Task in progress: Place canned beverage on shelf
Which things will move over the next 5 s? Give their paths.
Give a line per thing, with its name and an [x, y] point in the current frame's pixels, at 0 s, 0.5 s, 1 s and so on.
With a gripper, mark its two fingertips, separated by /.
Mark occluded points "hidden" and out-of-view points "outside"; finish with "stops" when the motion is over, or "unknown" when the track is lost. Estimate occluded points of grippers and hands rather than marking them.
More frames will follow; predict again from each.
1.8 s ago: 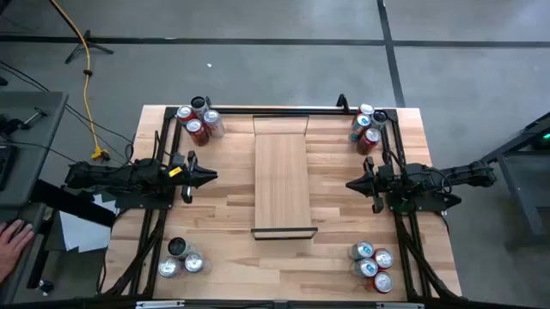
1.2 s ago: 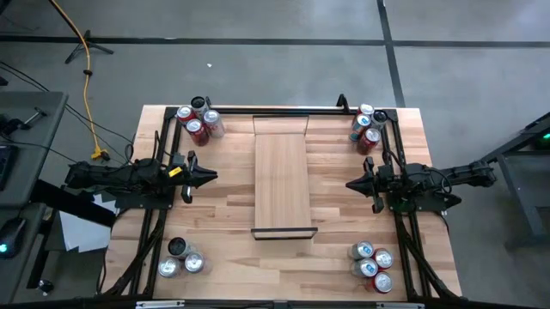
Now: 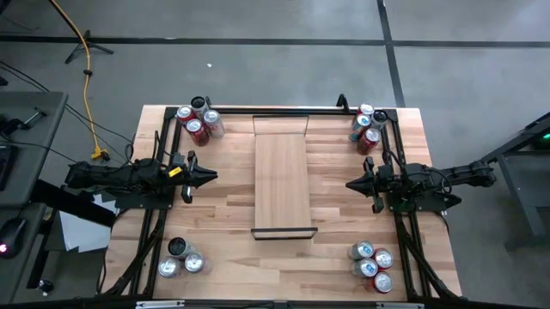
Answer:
robot's left gripper: [217, 175]/[217, 175] [217, 175]/[217, 175] [217, 175]/[217, 175] [216, 172]/[216, 173] [204, 150]/[203, 151] [212, 120]/[220, 129] [186, 118]/[203, 119] [182, 128]/[199, 128] [186, 128]/[202, 127] stops

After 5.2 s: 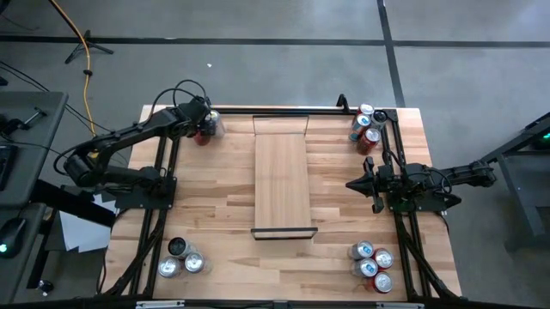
dark red soda can: [199, 132] [206, 136] [212, 140] [240, 140] [263, 142] stops
robot's left gripper: [190, 129]/[202, 129] [187, 130]/[197, 129] [197, 133]/[205, 135] [236, 128]/[243, 135] [263, 133]/[264, 144] [261, 132]/[263, 142] [262, 131]/[264, 144] [265, 121]/[269, 136] [253, 125]/[267, 134] [254, 125]/[268, 132] [255, 131]/[269, 137]

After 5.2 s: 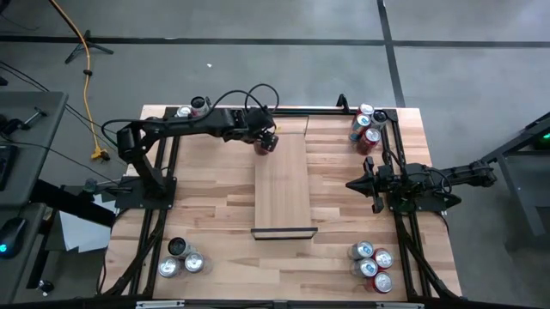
robot's left gripper: [254, 133]/[268, 140] [259, 132]/[266, 140] [264, 131]/[265, 141] [263, 129]/[263, 140] [262, 126]/[263, 140] [266, 116]/[269, 131] [260, 114]/[273, 125] [252, 129]/[267, 134] [254, 132]/[269, 136] [255, 133]/[268, 137] [260, 133]/[268, 139]

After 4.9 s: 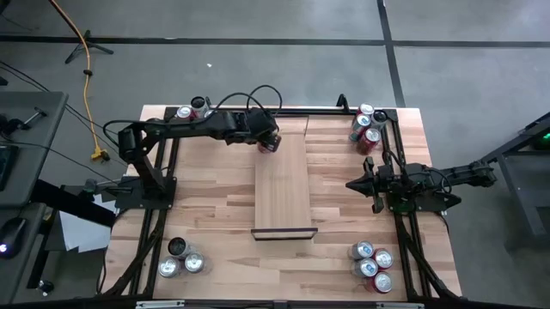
robot's left gripper: [259, 133]/[267, 137] [262, 133]/[266, 140] [263, 127]/[264, 135] [262, 126]/[263, 135] [261, 123]/[263, 134] [264, 114]/[266, 128] [270, 116]/[273, 128] [251, 130]/[255, 141] [244, 127]/[248, 140] stops
robot's right gripper: [346, 185]/[346, 185] [346, 185]/[346, 185] [346, 185]/[346, 185] [346, 185]/[346, 185] [346, 185]/[346, 185] [346, 185]/[346, 185] [346, 185]/[346, 185] [346, 182]/[346, 182] [383, 131]/[383, 131] [357, 132]/[359, 130] [369, 135]/[390, 138]

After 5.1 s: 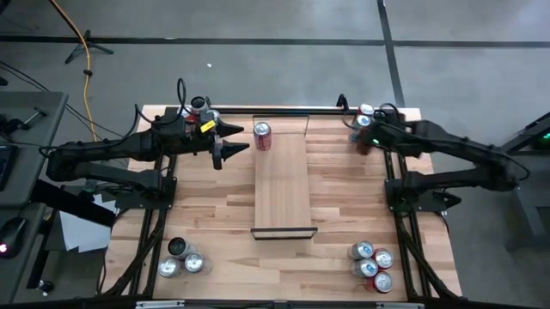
dark red soda can: [369, 142] [369, 142] [369, 142] [369, 142] [357, 155] [326, 162] [293, 166] [290, 170] stops
robot's left gripper: [244, 130]/[247, 143] [244, 130]/[247, 143] [244, 130]/[247, 143] [244, 129]/[247, 142] [244, 129]/[247, 142] [243, 126]/[247, 139] [235, 119]/[238, 131] [207, 101]/[210, 114] [211, 104]/[215, 116] stops
robot's right gripper: [366, 134]/[388, 137] [361, 134]/[382, 133] [363, 135]/[383, 133] [361, 140]/[379, 136] [362, 153]/[375, 148] [315, 167]/[323, 155] [296, 176]/[299, 161] [290, 176]/[294, 158] [301, 175]/[302, 155] [291, 164]/[309, 152] [283, 166]/[303, 160]

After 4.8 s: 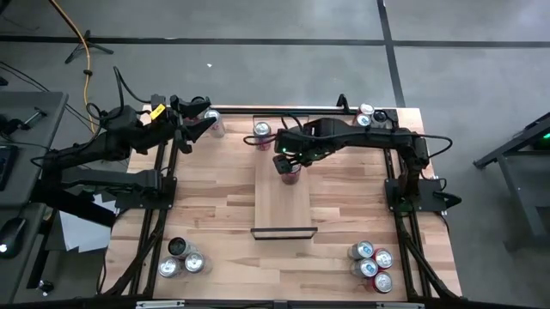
dark red soda can: [290, 172] [290, 172] [291, 171] [293, 170] [292, 161] [288, 151] [288, 151] [290, 151] [293, 150] stops
robot's right gripper: [284, 166]/[304, 159] [282, 167]/[303, 162] [284, 170]/[303, 163] [287, 169]/[301, 162] [287, 164]/[301, 157] [281, 148]/[297, 147] [282, 148]/[299, 146] [283, 149]/[299, 146] [285, 147]/[302, 144] [287, 150]/[308, 144] [294, 152]/[311, 140]

